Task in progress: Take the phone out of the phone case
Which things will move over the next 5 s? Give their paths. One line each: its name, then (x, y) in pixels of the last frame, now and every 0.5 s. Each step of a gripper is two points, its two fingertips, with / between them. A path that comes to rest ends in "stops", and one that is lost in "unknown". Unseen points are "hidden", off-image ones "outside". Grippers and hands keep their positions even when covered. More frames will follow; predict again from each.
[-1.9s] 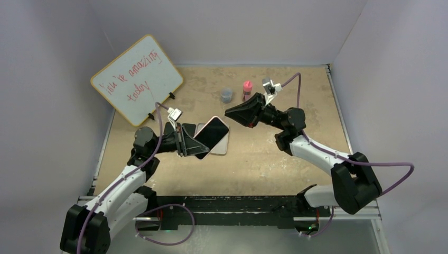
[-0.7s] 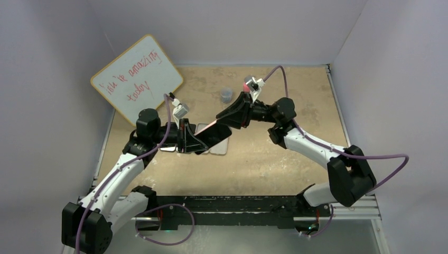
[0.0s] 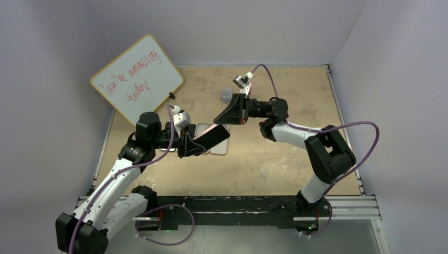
robot's right gripper: (214, 121)/(214, 121) (214, 121)/(214, 121) (228, 114)/(225, 112) (225, 121)/(221, 119) (220, 123)/(219, 122) (219, 124)/(217, 124) (218, 122)/(217, 121) (217, 123)/(216, 121) (221, 136)/(220, 129) (222, 139)/(222, 137) (222, 140)/(222, 139)

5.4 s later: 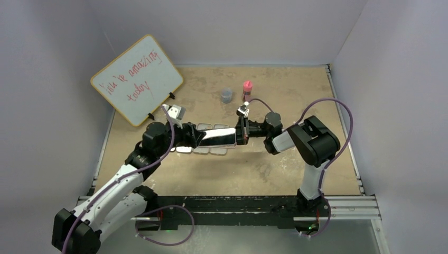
black smartphone: (216, 138) (215, 139) (214, 140) (213, 140) (212, 140) (212, 140) (212, 139) (209, 139) (193, 135) (160, 128) (151, 132)
pink phone case: (216, 138) (216, 139) (215, 140) (214, 140) (214, 140) (214, 140) (213, 140) (213, 141) (215, 142) (221, 142) (223, 144)
robot's left gripper: (192, 127)/(205, 132) (208, 120)/(217, 138) (228, 128)/(228, 151) (230, 131)/(230, 156) (228, 127)/(231, 150) (228, 128)/(231, 149) (228, 131)/(231, 149) (221, 123)/(226, 141) (204, 109)/(214, 125) (150, 110)/(167, 115) (144, 119)/(160, 121)

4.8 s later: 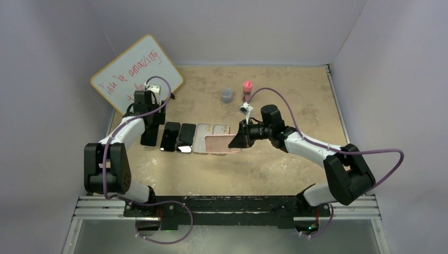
pink phone case: (223, 144) (223, 145) (224, 146) (225, 146) (223, 145) (220, 148) (220, 149) (219, 139) (213, 127) (215, 128) (220, 130)
robot's left gripper: (145, 117)/(160, 118) (147, 121)/(162, 122) (150, 122)/(165, 123) (148, 118)/(167, 120) (178, 104)/(192, 119) (210, 128)/(214, 148) (218, 148)/(218, 150) (216, 138)/(216, 140) (209, 127)/(210, 127) (212, 128)/(213, 128) (194, 119)/(204, 123)
robot's right gripper: (229, 145)/(229, 145) (229, 146)/(229, 146) (230, 147)/(230, 147) (231, 147)/(231, 146) (229, 147)/(229, 146) (226, 149)/(226, 148) (225, 151)/(225, 150) (228, 142)/(235, 131) (224, 139)/(231, 131) (217, 136)/(220, 132) (223, 136)/(223, 135)

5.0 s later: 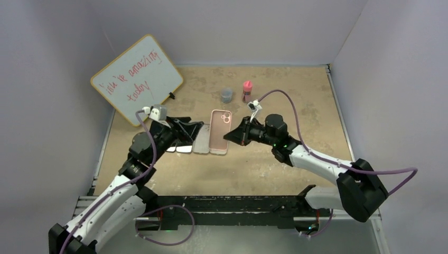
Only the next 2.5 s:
pink phone case: (221, 130) (240, 134) (238, 140) stops
robot's left gripper: (190, 116)/(202, 121) (158, 113)/(178, 116) (147, 115)/(168, 116) (145, 115)/(166, 115) (130, 115)/(156, 115) (79, 128)/(109, 123)
robot's right gripper: (225, 135)/(225, 135) (246, 141)/(246, 141) (241, 143)/(242, 143) (234, 139)/(243, 142) (245, 126)/(261, 128) (289, 113)/(311, 114)

